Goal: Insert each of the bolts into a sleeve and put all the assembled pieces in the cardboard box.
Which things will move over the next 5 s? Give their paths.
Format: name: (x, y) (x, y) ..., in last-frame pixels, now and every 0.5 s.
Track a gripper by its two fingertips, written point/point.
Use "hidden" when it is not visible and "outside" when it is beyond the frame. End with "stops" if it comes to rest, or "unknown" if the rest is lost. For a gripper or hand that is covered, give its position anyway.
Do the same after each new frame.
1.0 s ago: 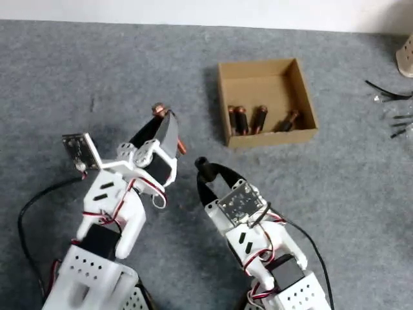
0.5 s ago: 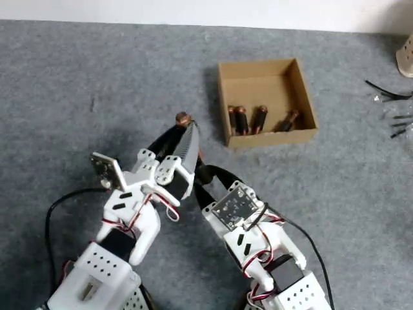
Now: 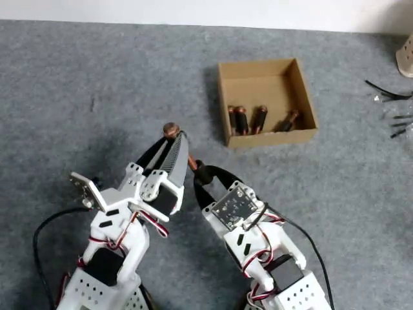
copper bolt: (182, 147) (194, 156) (184, 147) (183, 149) (183, 151) (182, 152) (191, 160) (195, 165) (203, 168) (213, 170) (226, 158)
black sleeve: (203, 172) (203, 173) (202, 172) (203, 173) (200, 176) (197, 177) (200, 177) (201, 176) (206, 174) (212, 170) (226, 158)
left gripper: (168, 136)/(183, 132) (181, 142)/(197, 141) (170, 136)/(185, 132) (169, 137)/(183, 133) (170, 138)/(184, 135) (169, 138)/(183, 135) (178, 148)/(192, 146) (182, 154)/(196, 152) (167, 149)/(190, 144) (147, 142)/(181, 132) (136, 148)/(143, 150)
right gripper: (195, 177)/(208, 166) (195, 177)/(208, 166) (195, 177)/(208, 166) (195, 177)/(208, 166) (192, 181)/(205, 169) (190, 183)/(203, 170) (193, 181)/(206, 168) (194, 181)/(207, 169) (198, 178)/(211, 166) (203, 174)/(217, 162) (218, 159)/(232, 149)

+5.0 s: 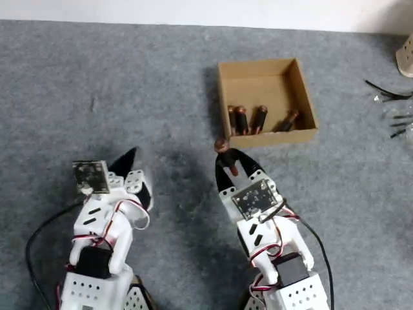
copper bolt: (226, 158) (236, 153) (252, 104) (266, 78) (275, 91) (277, 105) stops
black sleeve: (226, 158) (236, 152) (251, 102) (266, 76) (275, 86) (278, 98) stops
left gripper: (136, 148)/(143, 150) (121, 161)/(126, 162) (116, 165)/(122, 165) (116, 164)/(122, 164) (116, 164)/(122, 164) (116, 164)/(122, 164) (116, 164)/(123, 164) (116, 168)/(123, 168) (117, 177)/(123, 177) (118, 188)/(124, 188) (118, 207)/(125, 207)
right gripper: (218, 159)/(232, 149) (227, 155)/(242, 146) (245, 105)/(259, 98) (262, 79)/(275, 74) (271, 91)/(287, 88) (272, 101)/(295, 97) (271, 118)/(299, 115) (266, 154)/(296, 152) (263, 179)/(293, 176) (261, 201)/(290, 198) (261, 214)/(289, 212)

